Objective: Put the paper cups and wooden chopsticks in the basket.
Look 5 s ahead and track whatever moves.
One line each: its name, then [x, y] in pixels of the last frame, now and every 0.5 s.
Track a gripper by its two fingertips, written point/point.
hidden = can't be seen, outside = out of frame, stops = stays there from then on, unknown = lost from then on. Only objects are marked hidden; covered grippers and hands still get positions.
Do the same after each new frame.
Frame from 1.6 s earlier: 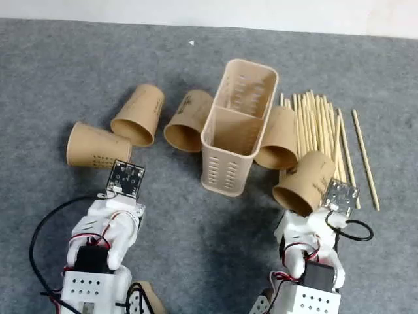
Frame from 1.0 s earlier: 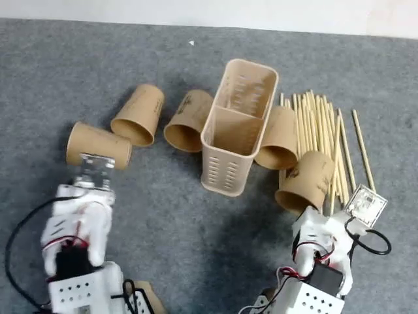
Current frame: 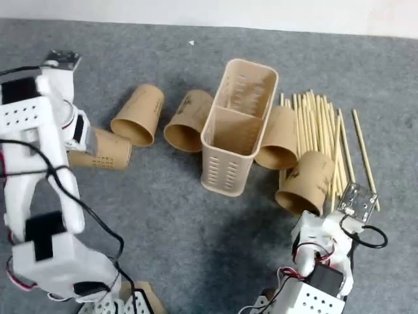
brown paper cup: [98, 147] [98, 147] [98, 147] [104, 148] [117, 149] [131, 150] [148, 148] [166, 145] [169, 145] [169, 145] [168, 139]
brown paper cup: [138, 116] [138, 116] [138, 116] [141, 115] [146, 114] [151, 112] [153, 108] [155, 103] stops
brown paper cup: [189, 122] [189, 122] [189, 122] [189, 122] [189, 122] [189, 122] [193, 119] [197, 115] stops
left gripper: [91, 150]/[69, 139] [87, 148]/[69, 137] [82, 145]/[68, 135] [86, 145]/[74, 134] [102, 147]/[89, 132] [118, 149]/[104, 131] [134, 143]/[119, 126] [150, 136]/[134, 120] [140, 149]/[127, 133] [152, 144]/[139, 132] [152, 134]/[142, 125]

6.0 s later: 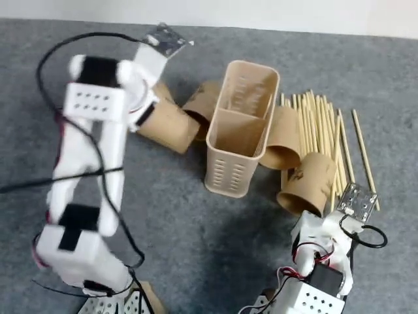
brown paper cup: [166, 124] [137, 54] [228, 54] [253, 76] [249, 75] [245, 73] [242, 72] [241, 73] [243, 77] [246, 85] [250, 92]
left gripper: [145, 115]/[140, 110] [110, 53]/[104, 48] [205, 47]/[200, 41] [234, 65]/[228, 58] [240, 74]/[225, 58] [256, 88]/[225, 59] [275, 98]/[244, 68] [258, 93]/[229, 67] [203, 71]/[177, 52] [191, 71]/[167, 54] [170, 84]/[147, 69]
right gripper: [315, 215]/[324, 219] [315, 215]/[324, 219] [315, 215]/[324, 219] [315, 215]/[324, 219] [315, 215]/[324, 219] [315, 215]/[324, 219] [315, 215]/[324, 219] [315, 215]/[324, 219] [316, 215]/[326, 219] [321, 215]/[331, 220] [319, 212]/[333, 218]

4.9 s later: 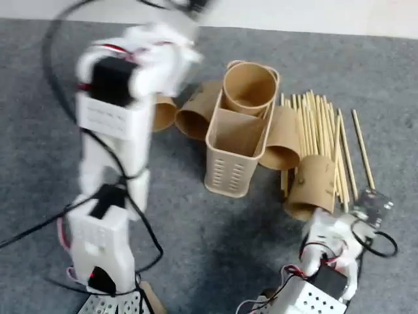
brown paper cup: [312, 188] [302, 186] [301, 190] [301, 188] [295, 196] [283, 181] [268, 143] [252, 106] [243, 86] stops
left gripper: [182, 72]/[158, 56] [123, 133]/[104, 122] [105, 178]/[87, 170] [103, 196]/[85, 189] [105, 198]/[87, 192] [107, 199]/[88, 192] [109, 200]/[90, 193] [110, 200]/[91, 193] [111, 200]/[91, 193] [113, 172]/[93, 164] [123, 127]/[104, 114]
right gripper: [324, 215]/[336, 220] [301, 204]/[323, 208] [291, 198]/[323, 194] [289, 196]/[326, 183] [298, 203]/[318, 193] [295, 185]/[304, 180] [282, 147]/[291, 143] [269, 108]/[278, 107] [260, 87]/[278, 86] [282, 85]/[316, 84] [329, 114]/[368, 119]

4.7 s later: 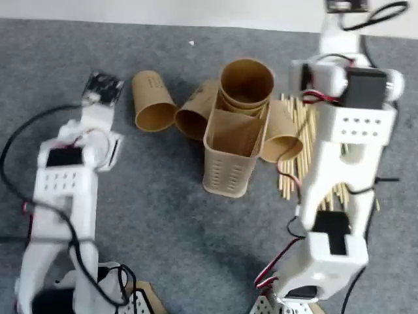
brown paper cup: [153, 101] [153, 101] [153, 99] [150, 87] [142, 69] [161, 64] [211, 89] [229, 108] [234, 87] [243, 75] [248, 72]
left gripper: [114, 153]/[94, 144] [134, 124]/[114, 109] [150, 114]/[133, 98] [148, 95]/[136, 85] [138, 73]/[130, 66] [151, 64]/[145, 59] [195, 87]/[188, 81] [214, 106]/[208, 100] [218, 85]/[212, 79] [227, 71]/[221, 65] [233, 68]/[226, 62]
right gripper: [299, 85]/[340, 85] [316, 148]/[361, 153] [297, 202]/[350, 206] [293, 206]/[347, 211] [288, 207]/[339, 212] [285, 207]/[334, 212] [285, 207]/[334, 212] [283, 207]/[332, 212] stops

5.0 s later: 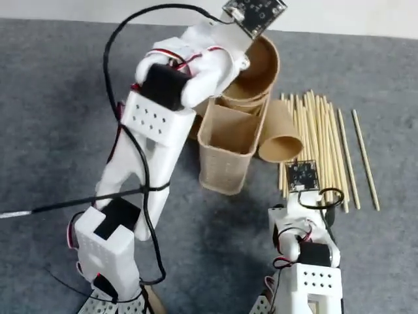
brown paper cup: [248, 72] [247, 76] [246, 80] [246, 83] stops
brown paper cup: [199, 111] [199, 111] [199, 111] [199, 111] [199, 111] [199, 111] [199, 111] [201, 110] [189, 95] [174, 77] [179, 66]
left gripper: [233, 68]/[226, 62] [228, 70]/[215, 59] [224, 72]/[205, 57] [189, 64]/[166, 48] [172, 88]/[152, 73] [153, 105]/[137, 89] [151, 126]/[133, 106] [180, 125]/[164, 104] [177, 106]/[165, 91] [164, 86]/[156, 77] [162, 76]/[156, 70]

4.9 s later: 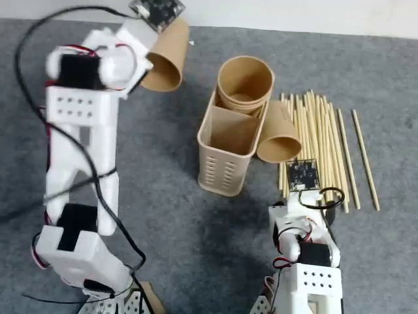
brown paper cup: [165, 56] [235, 108] [227, 107] [234, 87] [243, 80] [244, 84] [245, 82] stops
brown paper cup: [278, 132] [278, 132] [278, 132] [278, 132] [277, 132] [277, 132] [277, 132] [277, 132] [277, 132] [277, 132] [283, 138]
left gripper: [150, 65]/[143, 60] [212, 116]/[206, 110] [204, 118]/[198, 111] [214, 92]/[208, 86] [227, 82]/[216, 73] [226, 86]/[208, 71] [185, 113]/[166, 98] [126, 169]/[107, 157] [122, 197]/[104, 186] [126, 203]/[108, 190] [130, 204]/[112, 191]
right gripper: [281, 207]/[330, 211] [281, 207]/[330, 211] [281, 207]/[330, 211] [281, 207]/[330, 211] [281, 207]/[330, 211] [281, 207]/[330, 211] [283, 191]/[333, 184] [288, 166]/[336, 139] [283, 161]/[325, 128] [284, 144]/[318, 113] [296, 146]/[309, 136]

